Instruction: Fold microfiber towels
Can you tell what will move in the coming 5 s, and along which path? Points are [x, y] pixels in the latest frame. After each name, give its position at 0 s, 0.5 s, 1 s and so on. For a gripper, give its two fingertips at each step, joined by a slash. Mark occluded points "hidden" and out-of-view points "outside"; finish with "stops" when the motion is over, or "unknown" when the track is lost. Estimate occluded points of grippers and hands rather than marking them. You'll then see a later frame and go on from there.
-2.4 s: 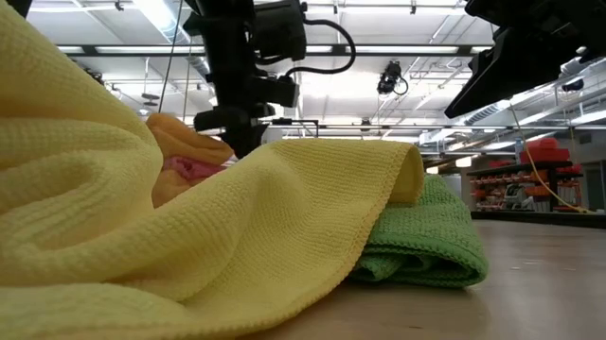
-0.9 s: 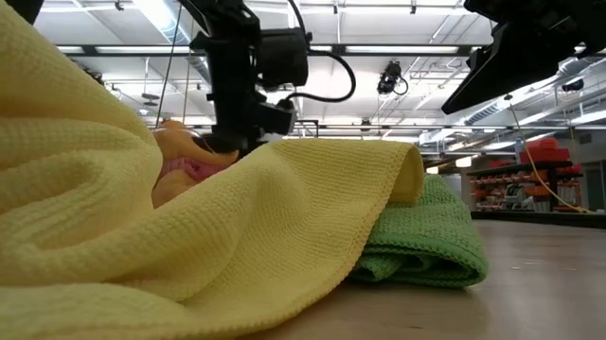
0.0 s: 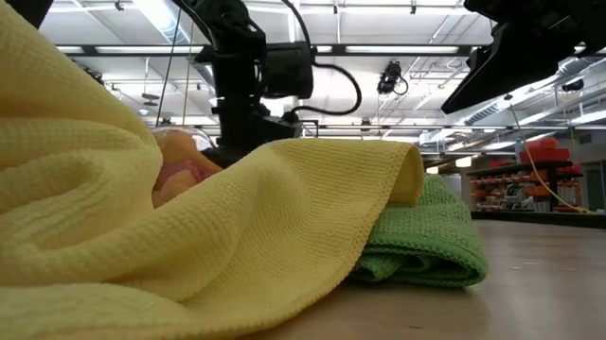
yellow microfiber towel: [175, 217] [175, 217] [175, 217] [175, 217] [175, 217] [175, 217] [175, 217] [175, 217] [174, 217] [167, 215] [245, 190]
robot's left gripper: [257, 200]/[251, 205] [250, 205]/[250, 205] [245, 183]/[244, 183] [244, 202]/[244, 202] [248, 192]/[239, 195] [280, 132]/[275, 132] [293, 97]/[288, 91] [294, 79]/[289, 70] [314, 85]/[311, 81] [323, 89]/[321, 86] [320, 91]/[318, 89]
robot's right gripper: [453, 108]/[445, 111] [452, 107]/[444, 110] [451, 106]/[443, 110] [451, 106]/[443, 109] [451, 105]/[443, 109] [450, 114]/[440, 116] [441, 124]/[418, 125] [456, 164]/[415, 157] [444, 163]/[390, 152] [392, 180]/[372, 173] [340, 68]/[340, 68]

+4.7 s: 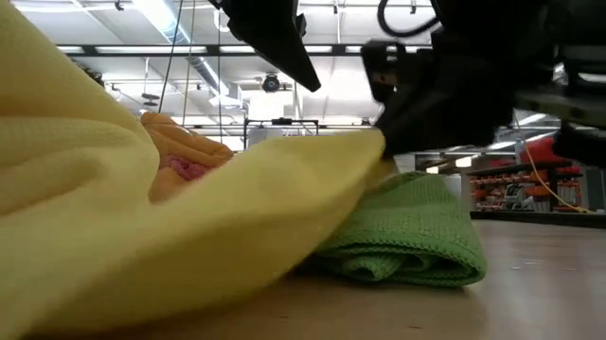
yellow microfiber towel: [159, 208] [302, 177] [419, 159] [433, 182] [440, 193] [438, 201] [430, 209] stops
robot's left gripper: [321, 90]/[319, 88] [315, 95]/[313, 93] [315, 96]/[313, 95] [315, 97]/[314, 95] [315, 96]/[314, 95] [315, 96]/[314, 95] [315, 96]/[314, 95] [308, 100]/[306, 99] stops
robot's right gripper: [367, 156]/[365, 155] [355, 39]/[355, 39] [413, 69]/[413, 69] [436, 106]/[437, 106] [448, 113]/[454, 113] [409, 113]/[410, 113] [379, 176]/[377, 172] [392, 207]/[387, 202] [389, 218]/[385, 210] [376, 212]/[372, 204] [364, 204]/[363, 203]

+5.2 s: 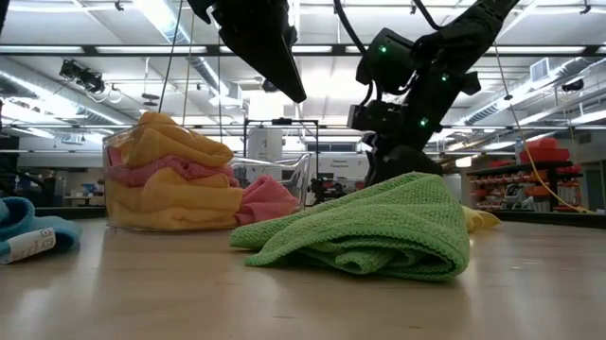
yellow microfiber towel: [427, 212] [427, 212] [427, 212] [425, 212] [417, 210] [416, 198] [442, 151] [491, 115] [456, 107] [398, 104] [385, 94]
robot's left gripper: [306, 103]/[304, 101] [305, 103]/[303, 102] [304, 104]/[303, 103] [304, 104]/[302, 103] [304, 104]/[302, 103] [303, 103]/[301, 102] [346, 72]/[344, 69] [377, 35]/[376, 24] [379, 27]/[379, 14] [353, 66]/[355, 58] [336, 87]/[338, 72]
robot's right gripper: [364, 204]/[364, 203] [376, 169]/[374, 167] [384, 226]/[380, 216] [369, 216]/[367, 206] [360, 209]/[358, 206] [374, 154]/[373, 154] [456, 42]/[455, 42] outside outside outside outside

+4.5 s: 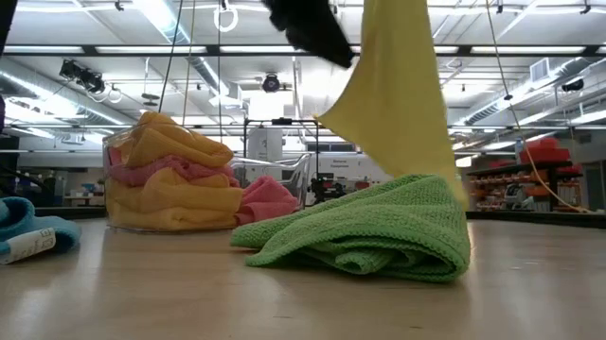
yellow microfiber towel: [398, 104] [385, 94] [395, 98] [407, 107] [377, 95] [375, 87] [398, 75] [411, 74] [441, 93] [471, 112] [487, 123]
robot's left gripper: [353, 66]/[355, 58] [336, 87]/[338, 72] [326, 83]/[323, 67] [336, 98]/[340, 85] [323, 124]/[325, 119] [307, 92]/[307, 92] [319, 0]/outside outside outside [351, 58]/[348, 50] [331, 99]/[319, 88]

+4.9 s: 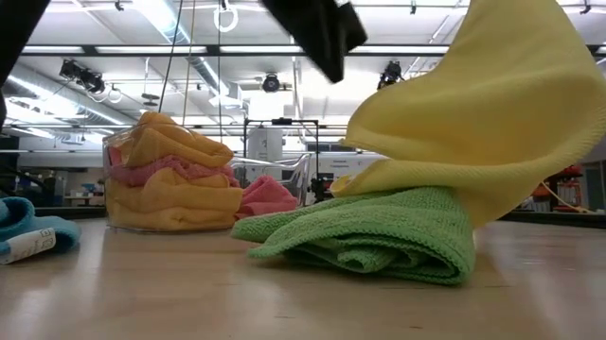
yellow microfiber towel: [487, 123] [487, 123] [487, 123] [487, 122] [486, 117] [459, 115] [426, 113] [408, 125] [390, 137] [401, 183] [445, 193]
robot's left gripper: [342, 82]/[329, 68] [326, 164]/[320, 157] [355, 156]/[355, 125] [367, 182]/[371, 166] [372, 138]/[372, 138] [339, 86]/[338, 86] outside [337, 21]/[337, 21] [348, 18]/[349, 18] [344, 132]/[344, 132] [379, 130]/[378, 129]
robot's right gripper: outside outside outside outside outside outside outside outside [435, 28]/[435, 28] [481, 125]/[481, 125] [576, 176]/[574, 175]

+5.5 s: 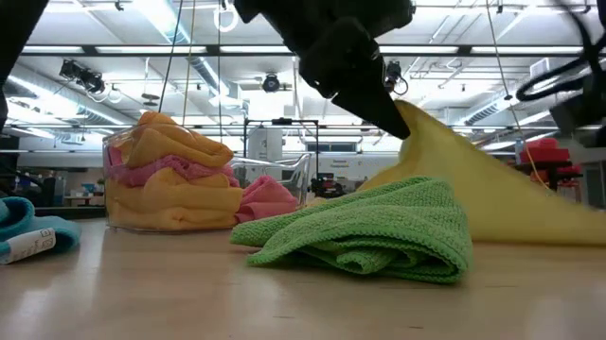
yellow microfiber towel: [456, 193] [458, 188] [459, 182] [475, 195] [473, 198] [475, 220] [475, 220] [475, 220] [484, 219] [504, 217] [521, 215]
robot's left gripper: [410, 134]/[410, 134] [419, 131]/[419, 131] [437, 114]/[437, 114] [446, 143]/[447, 144] [451, 144]/[453, 145] [450, 178]/[459, 183] [411, 167]/[414, 169] [407, 166]/[409, 169] [382, 164]/[382, 168] [391, 157]/[394, 160] [397, 155]/[399, 157]
robot's right gripper: outside outside [553, 151]/[525, 152] [487, 110]/[477, 112] [463, 125]/[455, 123] [487, 110]/[474, 112] [515, 206]/[507, 202] [519, 220]/[514, 219] [562, 198]/[561, 198] outside outside

